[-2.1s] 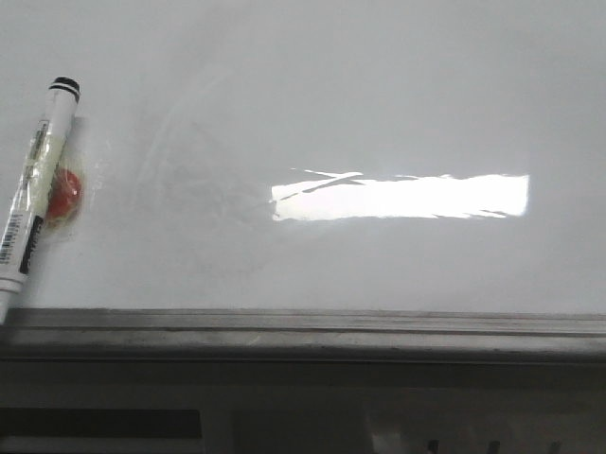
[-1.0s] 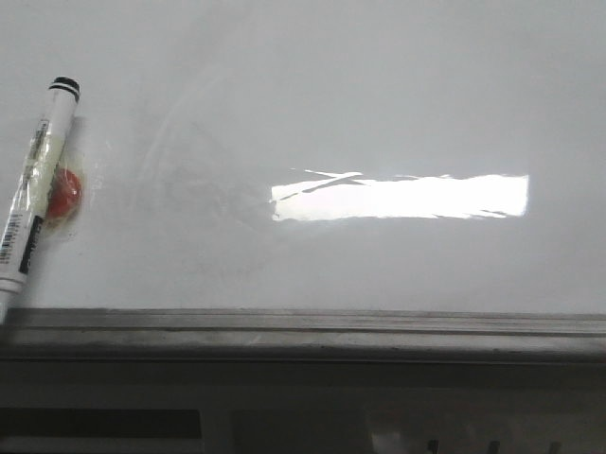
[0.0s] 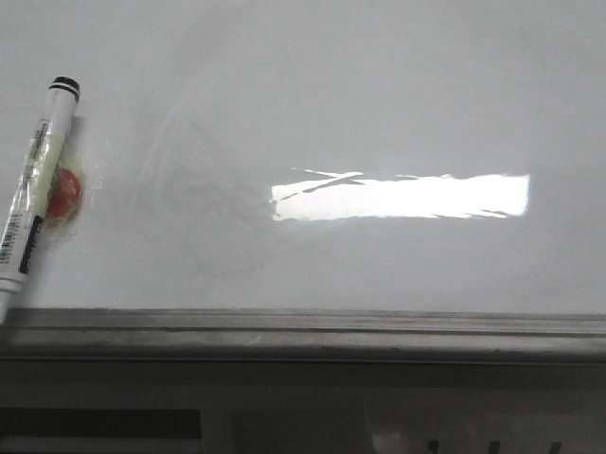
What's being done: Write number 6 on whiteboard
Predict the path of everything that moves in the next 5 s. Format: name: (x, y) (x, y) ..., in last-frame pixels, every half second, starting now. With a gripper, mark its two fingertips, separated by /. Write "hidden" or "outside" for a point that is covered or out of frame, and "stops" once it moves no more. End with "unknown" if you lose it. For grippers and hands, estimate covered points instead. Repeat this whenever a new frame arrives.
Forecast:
white marker with red magnet: (37, 197) (37, 197) (37, 197) (37, 197) (37, 197) (37, 197) (37, 197) (38, 196) (58, 189) (84, 151) (106, 96)
left gripper: outside outside outside outside outside outside (26, 184)/(2, 156) (44, 212)/(9, 188) (62, 235)/(26, 212) (77, 206)/(47, 178) (96, 153)/(69, 118)

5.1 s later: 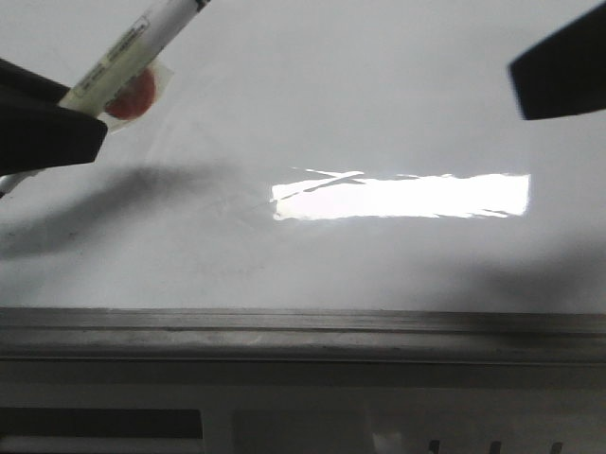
white marker with red magnet: (111, 85) (167, 86) (208, 99) (215, 93) (223, 61) (228, 26) (261, 91) (235, 104) (169, 83) (145, 93) (122, 102)
left gripper: (100, 142)/(74, 106) (160, 149)/(132, 100) (200, 167)/(171, 112) (189, 158)/(158, 99) (129, 113)/(99, 41) outside outside outside outside outside (102, 203)/(64, 153)
right gripper: (517, 92)/(523, 95) (308, 76)/(333, 80) (216, 38)/(270, 43) (220, 30)/(269, 33) (230, 16)/(279, 19) outside (275, 62)/(312, 78) (231, 47)/(273, 62) (159, 21)/(206, 36) (131, 26)/(184, 42) (102, 32)/(162, 49)

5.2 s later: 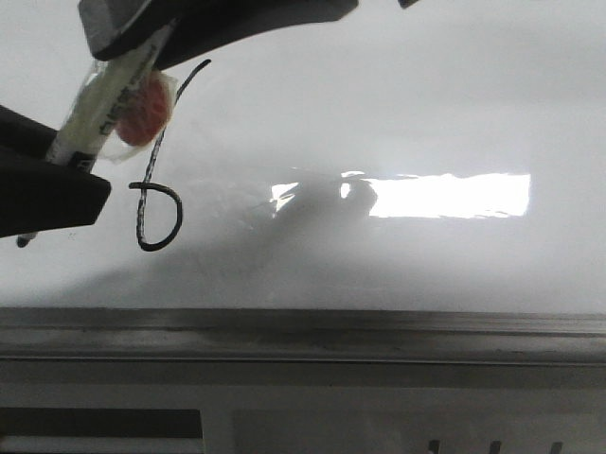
white marker with red magnet: (113, 106) (60, 96) (31, 125) (24, 148) stops
left gripper: (102, 203)/(64, 153) (78, 174)/(33, 148) (53, 195)/(13, 176) (51, 205)/(5, 184) outside outside outside outside outside outside outside
right gripper: (91, 34)/(153, 51) (173, 29)/(193, 34) (190, 27)/(201, 29) (190, 26)/(201, 28) (151, 14)/(168, 17) (112, 2)/(134, 6) outside (601, 95)/(604, 98) (602, 106)/(604, 110) stops

